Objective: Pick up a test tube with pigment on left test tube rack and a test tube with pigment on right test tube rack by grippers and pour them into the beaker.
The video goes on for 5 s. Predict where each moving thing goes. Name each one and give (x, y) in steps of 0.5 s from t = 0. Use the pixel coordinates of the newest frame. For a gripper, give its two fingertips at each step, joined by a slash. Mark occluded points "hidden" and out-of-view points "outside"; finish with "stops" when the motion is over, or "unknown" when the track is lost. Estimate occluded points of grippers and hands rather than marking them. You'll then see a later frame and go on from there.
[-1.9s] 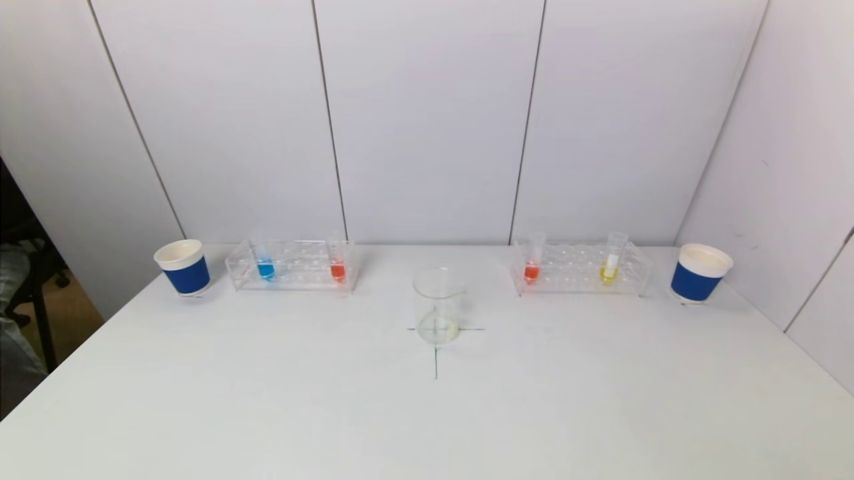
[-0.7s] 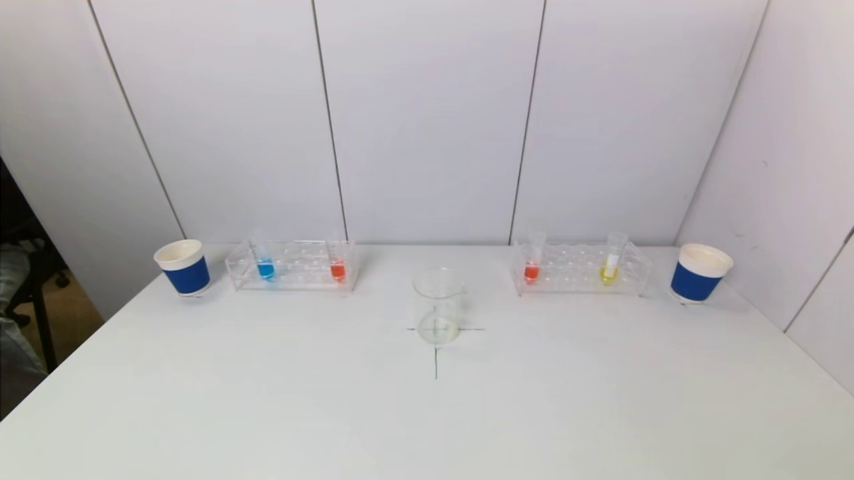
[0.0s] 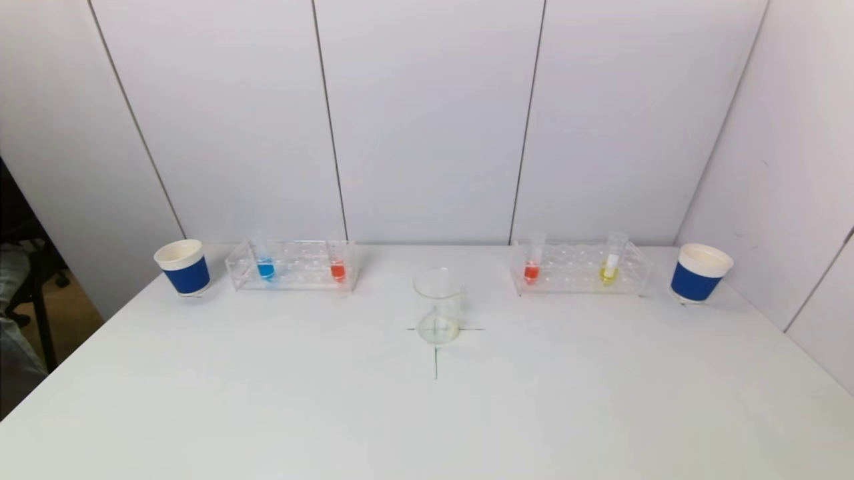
robot's right gripper: outside outside (731, 200)/(815, 204) (668, 213)/(740, 216) (638, 236)/(704, 240) (623, 256)/(684, 260) (614, 253)/(673, 257) (609, 252)/(666, 256) (604, 247)/(659, 251) (599, 243)/(653, 247) (597, 241)/(649, 245)

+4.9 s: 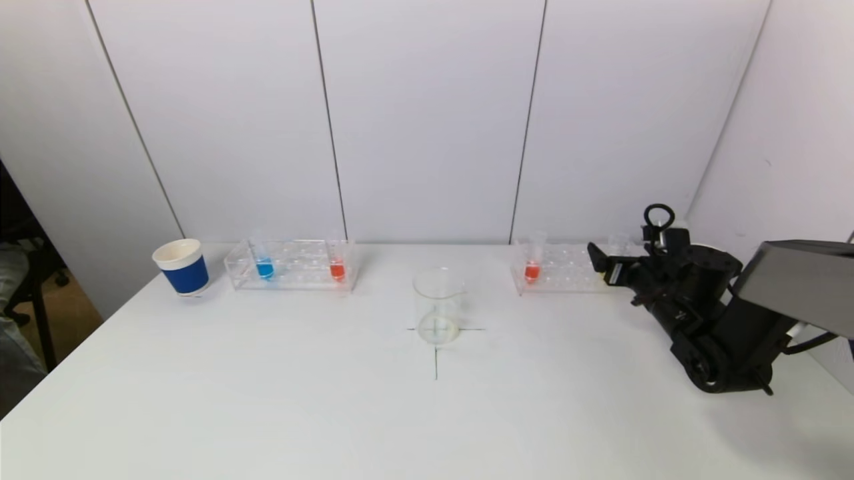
robot's right gripper: (598, 241)/(650, 245) (596, 239)/(648, 244) (594, 238)/(646, 243) (593, 237)/(645, 242) (592, 239)/(643, 244) (592, 239)/(643, 243) (592, 237)/(643, 242) (596, 237)/(639, 241) (612, 237)/(625, 239) (613, 237)/(627, 238) (619, 229)/(632, 230)

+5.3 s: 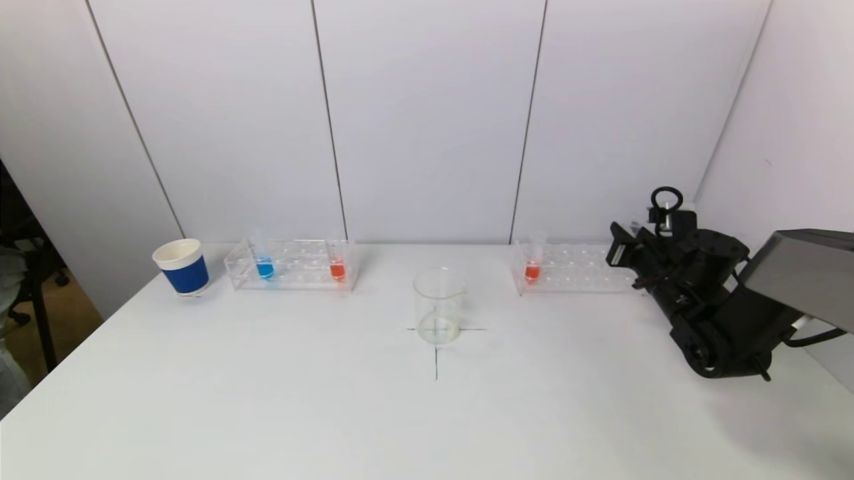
test tube with yellow pigment: (626, 243) (633, 227) (634, 203) (625, 175) (587, 141) (536, 151) (511, 170) (495, 184) (485, 196) (476, 206) (468, 213)
robot's right gripper: (624, 222)/(638, 223) (630, 207)/(645, 208) (634, 182)/(649, 183) (620, 150)/(636, 150) (580, 116)/(597, 115) (528, 128)/(543, 122) (497, 158)/(510, 149) (479, 170)/(490, 158) (468, 190)/(475, 176) (460, 203)/(465, 189) (453, 211)/(457, 195)

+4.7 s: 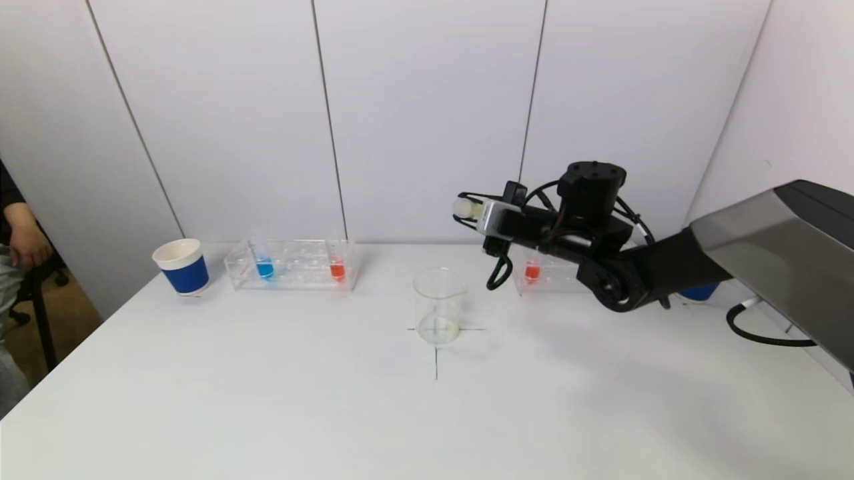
test tube with yellow pigment: (474, 209) (464, 216) (462, 223) (459, 225) (458, 229) (458, 235) stops
robot's right gripper: (457, 206)/(462, 191) (449, 213)/(453, 198) (447, 221)/(449, 206) (443, 227)/(445, 212) (442, 229)/(444, 214) (443, 237)/(444, 223) (444, 240)/(444, 226) (445, 239)/(445, 226) (446, 236)/(445, 223) (446, 235)/(445, 222) (439, 238)/(437, 226)

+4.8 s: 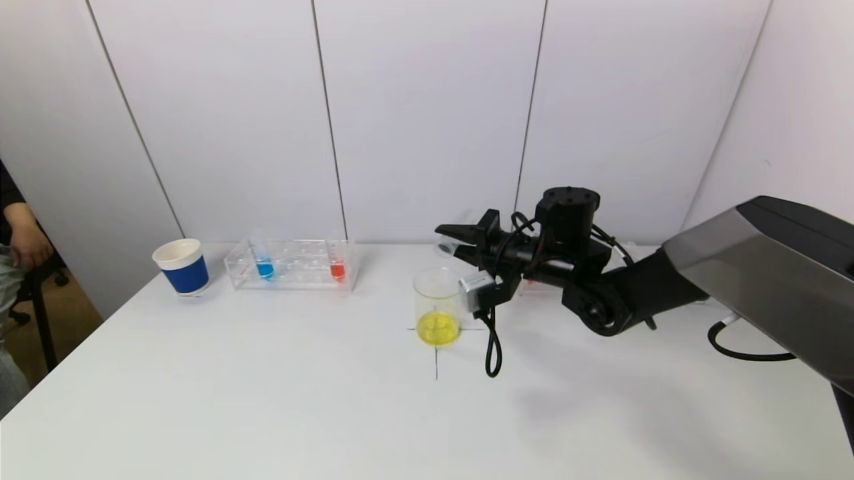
test tube with yellow pigment: (455, 233) (451, 236) (462, 213) (477, 188) (525, 165) (573, 143) (660, 139) (703, 154) (713, 180) (721, 204) (718, 219)
robot's right gripper: (442, 237)/(440, 225) (439, 239)/(437, 227) (442, 218)/(444, 203) (460, 172)/(472, 160) (486, 148)/(502, 141) (557, 115)/(574, 113) (659, 108)/(677, 109) (716, 125)/(735, 126) (728, 148)/(745, 150) (718, 180)/(734, 182) (712, 202)/(728, 204)

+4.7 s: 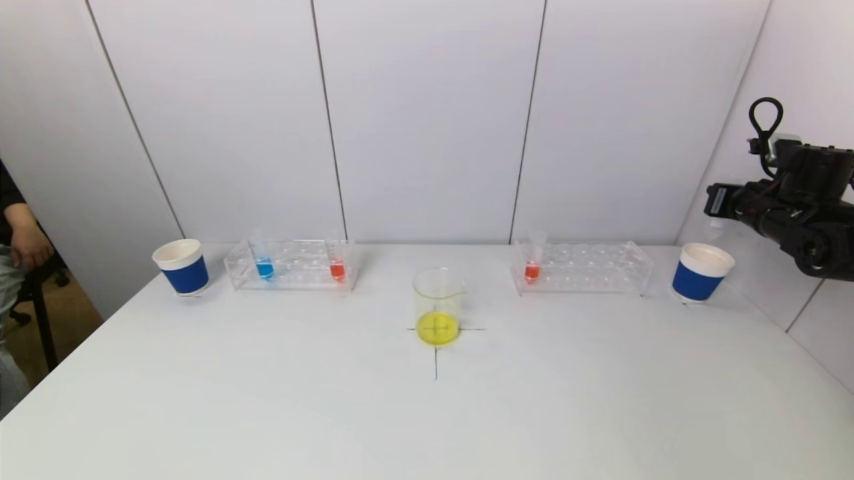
test tube with yellow pigment: (721, 209) (717, 223) (713, 237) (710, 248) (710, 248) (708, 252) (697, 263) stops
robot's right gripper: (717, 184)/(733, 186) (711, 204)/(727, 206) (708, 220)/(723, 223) (709, 224)/(724, 226) (709, 224)/(725, 226) (703, 222)/(733, 226) (688, 220)/(748, 229) (688, 197)/(750, 204) (692, 179)/(763, 187) (757, 171)/(844, 184) (786, 205)/outside

